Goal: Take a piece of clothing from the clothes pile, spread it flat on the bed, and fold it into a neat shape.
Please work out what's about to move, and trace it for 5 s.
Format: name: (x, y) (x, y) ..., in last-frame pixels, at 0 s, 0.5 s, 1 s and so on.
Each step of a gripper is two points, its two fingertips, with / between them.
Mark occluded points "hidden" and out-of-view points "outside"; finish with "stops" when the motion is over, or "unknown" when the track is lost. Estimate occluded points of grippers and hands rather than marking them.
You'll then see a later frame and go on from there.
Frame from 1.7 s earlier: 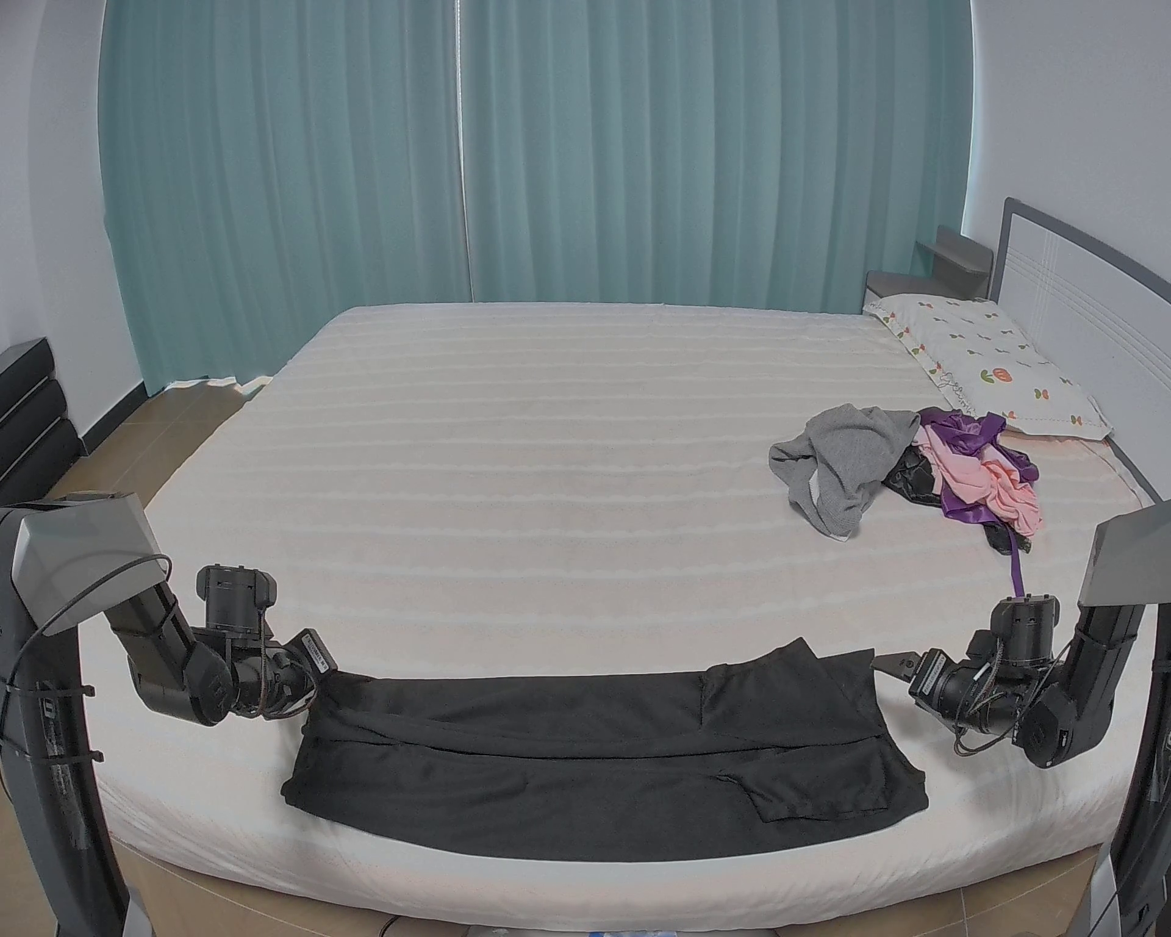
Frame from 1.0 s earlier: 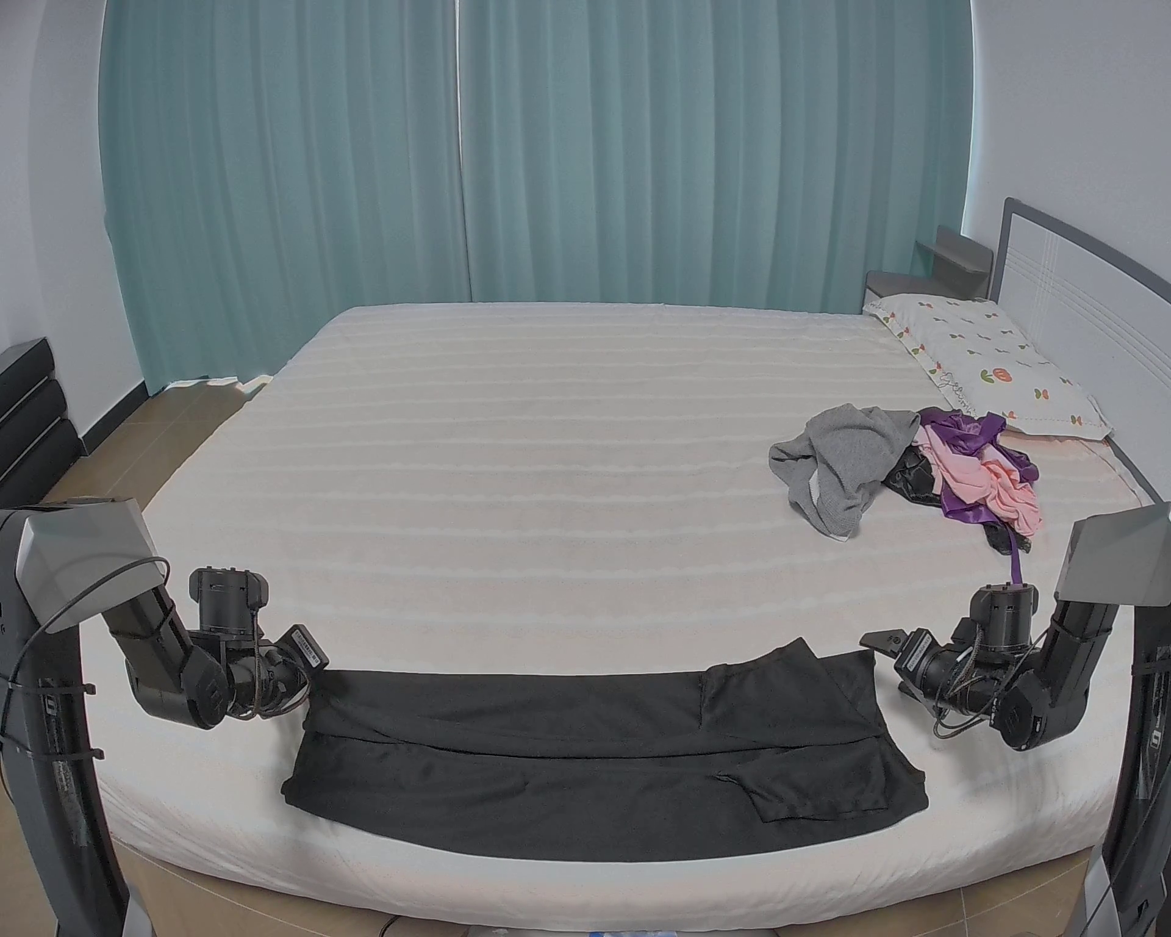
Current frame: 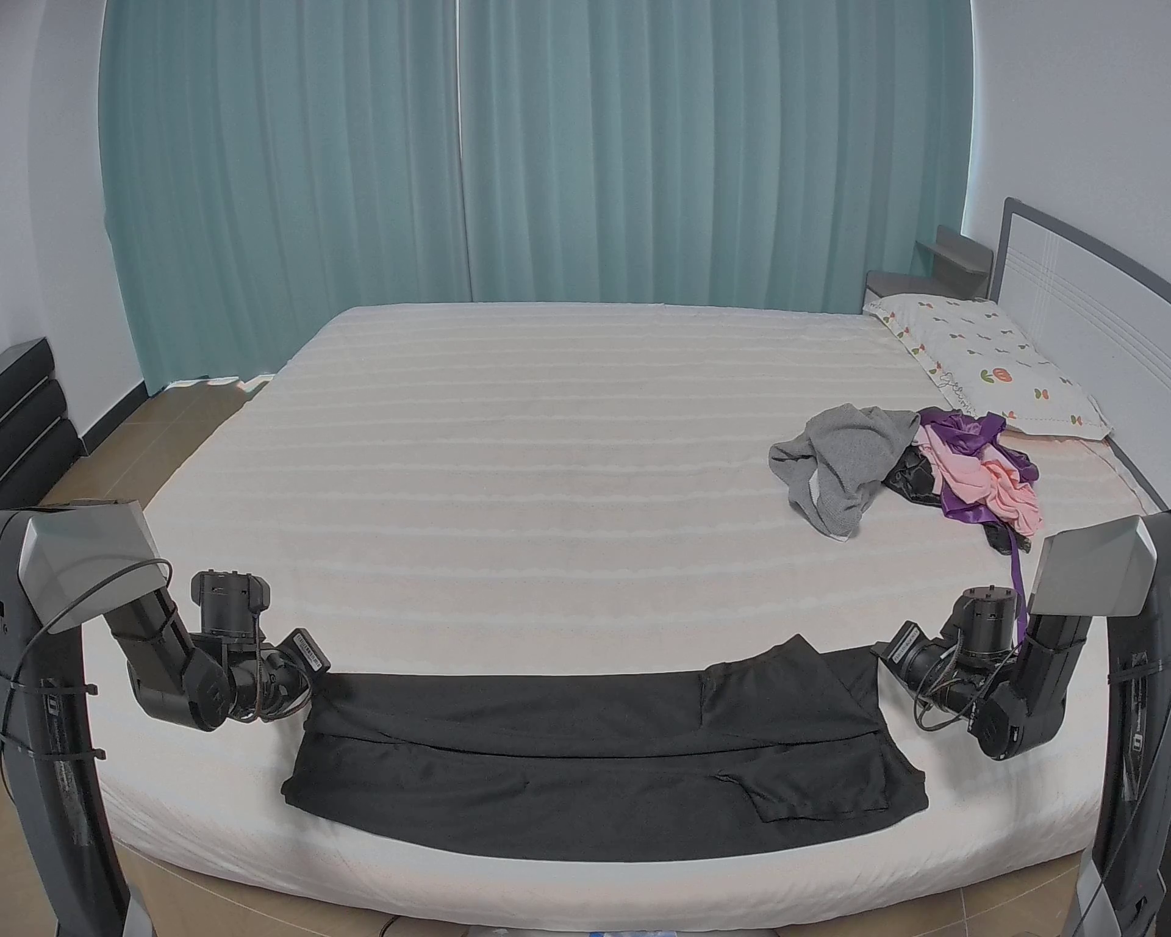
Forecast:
black garment: (609, 754) (609, 744) (609, 733) (609, 723) stops
robot's left gripper: (318, 673)/(321, 670) (290, 690)/(338, 642) (271, 704)/(316, 649) (284, 735)/(329, 679) (292, 751)/(343, 704) (292, 763)/(343, 719) (296, 753)/(299, 750) (289, 762)/(292, 760) (262, 754)/(322, 717) (307, 697)/(365, 666) (315, 710)/(374, 689)
robot's right gripper: (877, 648)/(879, 651) (871, 612)/(908, 659) (903, 648)/(940, 700) (902, 660)/(934, 718) (905, 669)/(937, 727) stops

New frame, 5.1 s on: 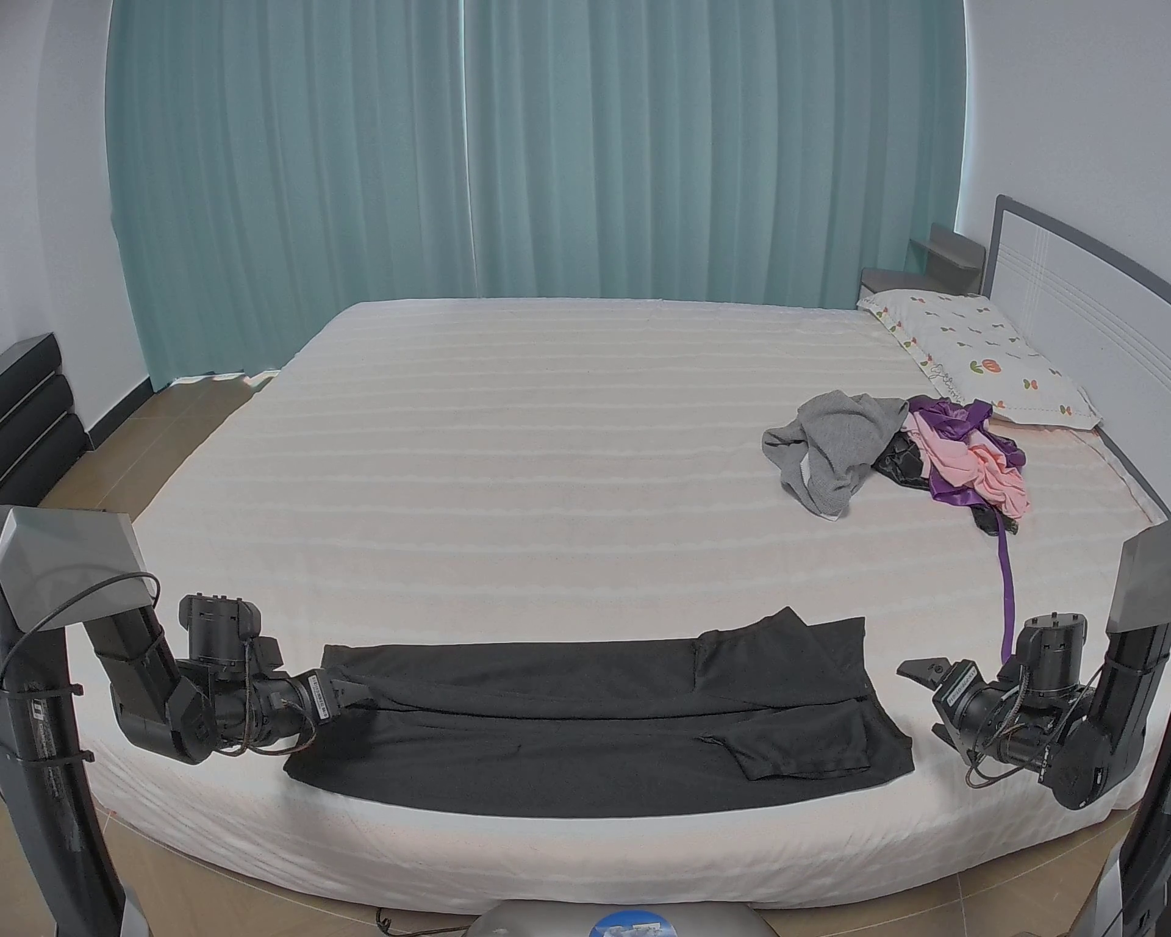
robot's left gripper: (321, 710)/(367, 694) (325, 709)/(329, 707) (321, 710)/(325, 708) (324, 709)/(328, 707) (326, 712)/(329, 710) (327, 715)/(331, 713) (300, 723)/(354, 690) (314, 674)/(363, 630) (336, 662)/(353, 648) (317, 666)/(320, 664) (313, 665)/(316, 663)
robot's right gripper: (903, 670)/(936, 727) (895, 677)/(930, 733) (867, 669)/(907, 714) (836, 667)/(881, 700) (856, 698)/(860, 701) (871, 689)/(873, 690) (852, 672)/(894, 701) (858, 661)/(901, 694) stops

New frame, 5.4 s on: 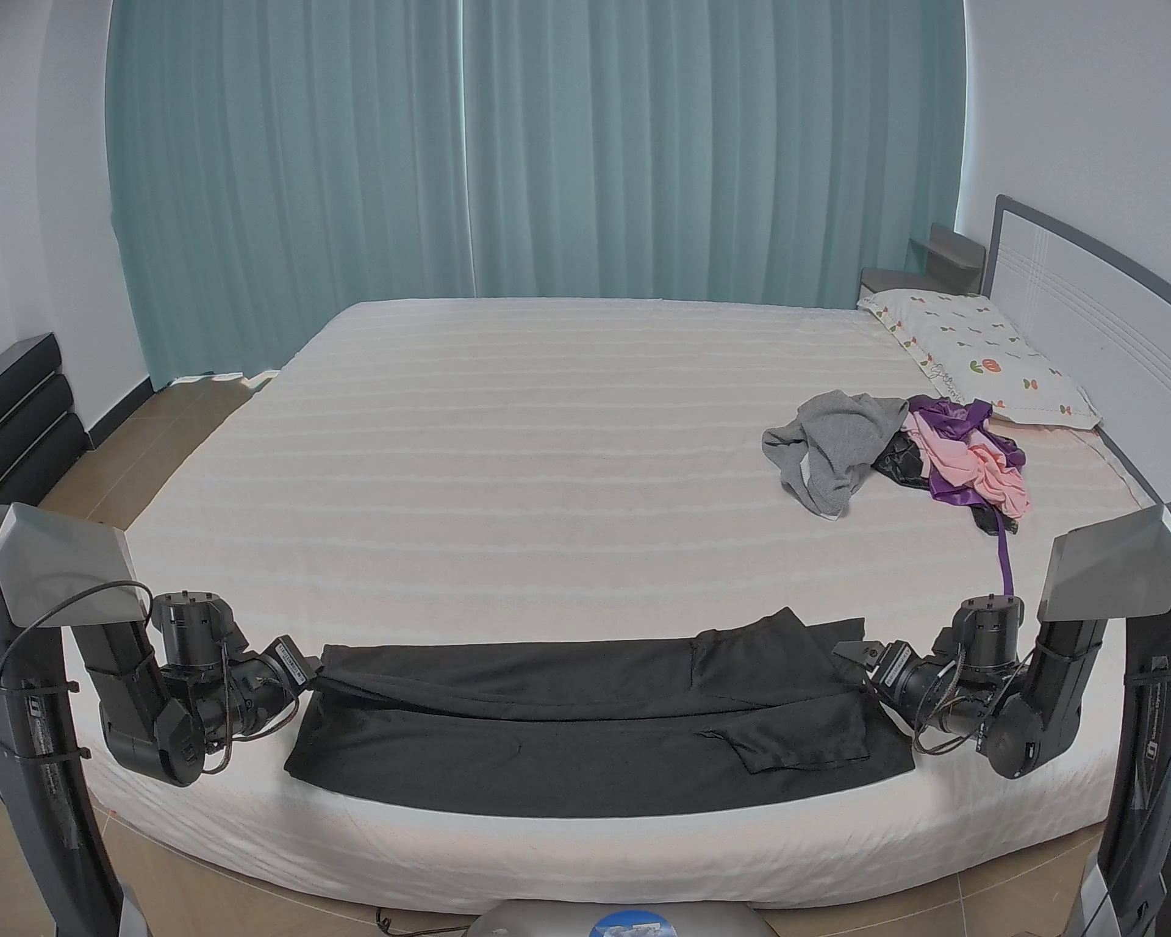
robot's left gripper: (315, 666)/(318, 663) (315, 665)/(318, 662) (311, 643)/(314, 640) (309, 659)/(312, 657) (309, 703)/(322, 698) (296, 677)/(350, 648) (313, 657)/(365, 623) (328, 644)/(331, 642) (323, 628)/(326, 626) (302, 655)/(347, 610) (289, 738)/(336, 692)
robot's right gripper: (838, 651)/(879, 694) (849, 665)/(860, 678) (873, 664)/(875, 666) (875, 665)/(877, 667) (875, 668)/(877, 670) (875, 668)/(877, 670) (869, 671)/(871, 674) stops

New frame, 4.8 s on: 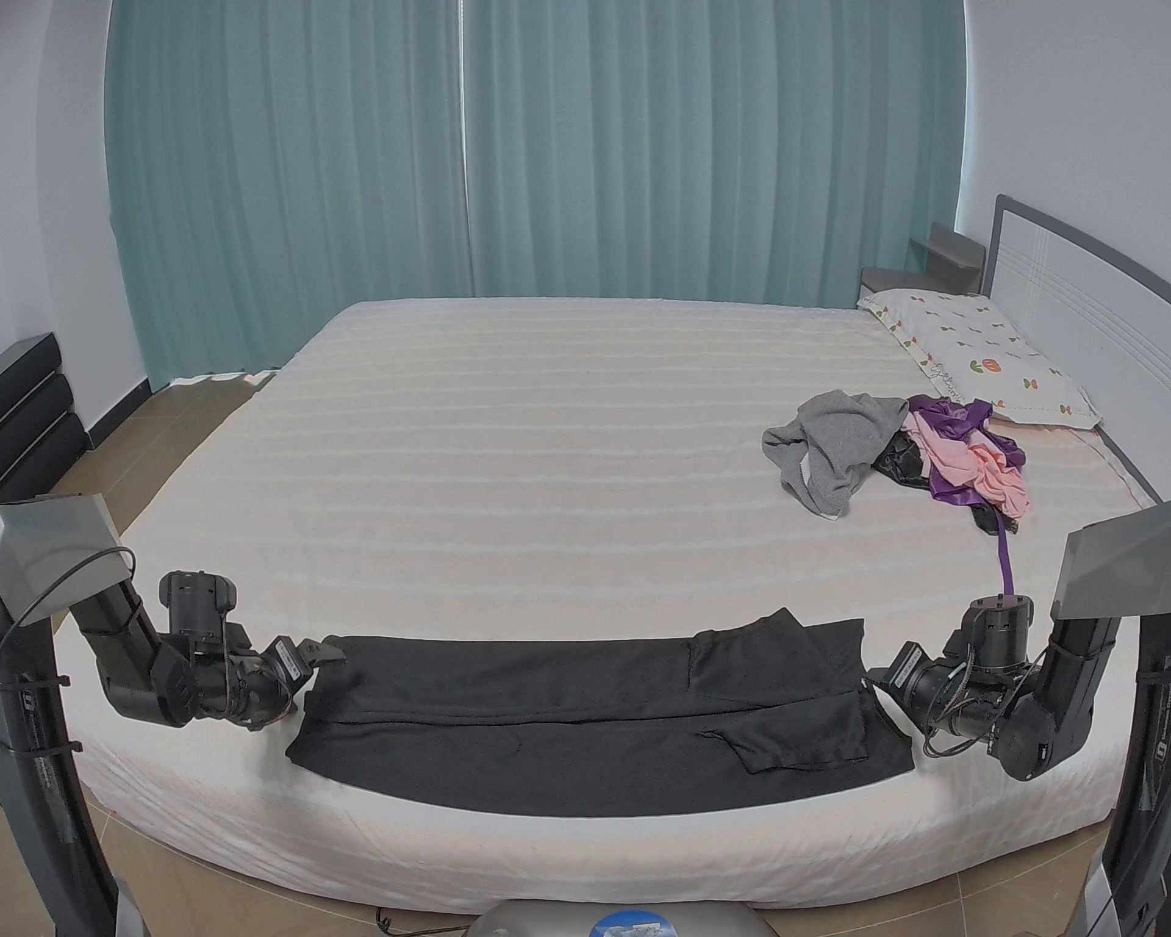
robot's left gripper: (295, 706)/(342, 660) (278, 744)/(325, 700) (278, 759)/(329, 717) (299, 757)/(302, 755) (284, 773)/(288, 771) (273, 784)/(292, 774) (252, 747)/(309, 714) (283, 682)/(341, 658) (297, 709)/(358, 698) (314, 719)/(359, 712) (334, 710)/(339, 709)

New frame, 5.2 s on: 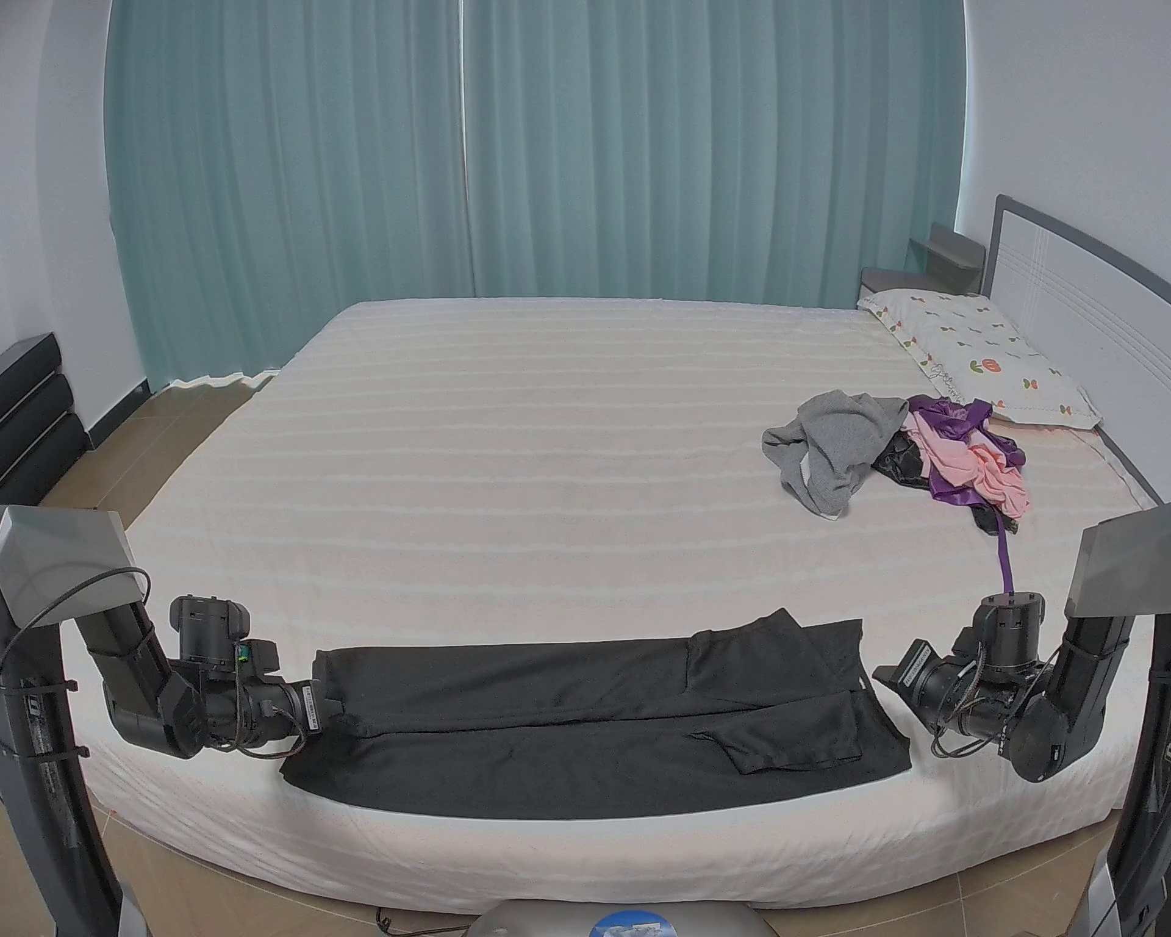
black garment: (600, 723) (606, 694) (606, 684) (573, 684) (540, 683) (498, 684) (480, 689) (480, 693) (481, 694) (506, 694) (575, 694)
robot's left gripper: (334, 709)/(339, 708) (333, 701)/(338, 700) (346, 683)/(351, 681) (370, 647)/(376, 645) (427, 614)/(434, 612) (499, 590)/(506, 588) (542, 608)/(551, 604) (512, 613)/(594, 574) (461, 648)/(530, 589) (437, 674)/(483, 600) (428, 701)/(473, 631)
robot's right gripper: (876, 674)/(878, 676) (880, 673)/(882, 675) (880, 673)/(882, 675) (880, 673)/(882, 675) (878, 674)/(881, 677) (877, 675)/(879, 677) (876, 677)/(879, 679) (876, 678)/(878, 680) (870, 683)/(872, 686) (849, 694)/(852, 696) (835, 692)/(838, 694)

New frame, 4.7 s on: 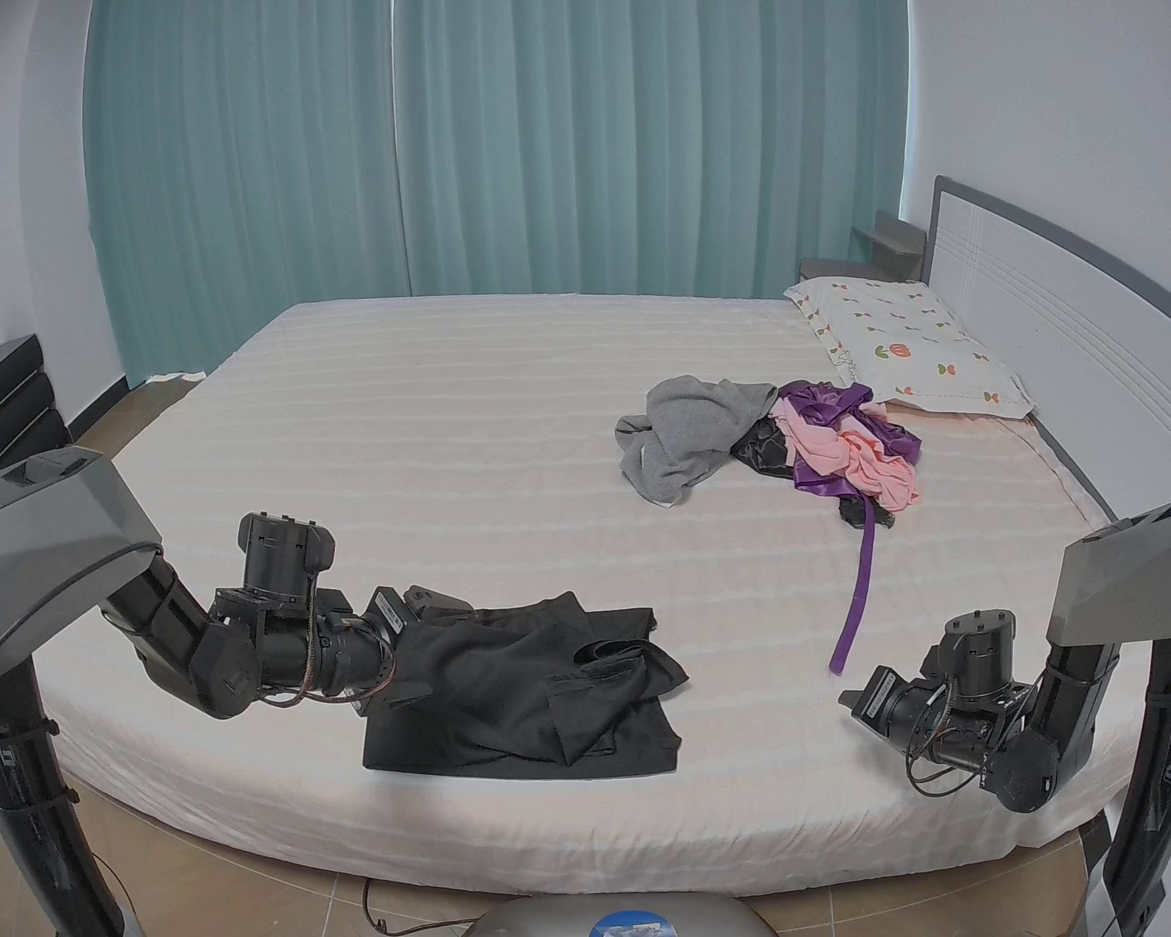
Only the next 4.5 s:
black garment: (523, 694) (609, 694) (697, 692) (725, 698) (736, 701) stops
robot's left gripper: (429, 688)/(472, 615) (428, 703)/(473, 633) (429, 705)/(475, 636) (431, 710)/(481, 646) stops
robot's right gripper: (842, 698)/(845, 700) (831, 703)/(834, 705) (774, 684)/(778, 685) (787, 687)/(791, 689) (745, 670)/(817, 698) (786, 686)/(859, 709) (861, 700)/(934, 714) (880, 664)/(947, 686) (818, 671)/(883, 694) (799, 679)/(864, 699)

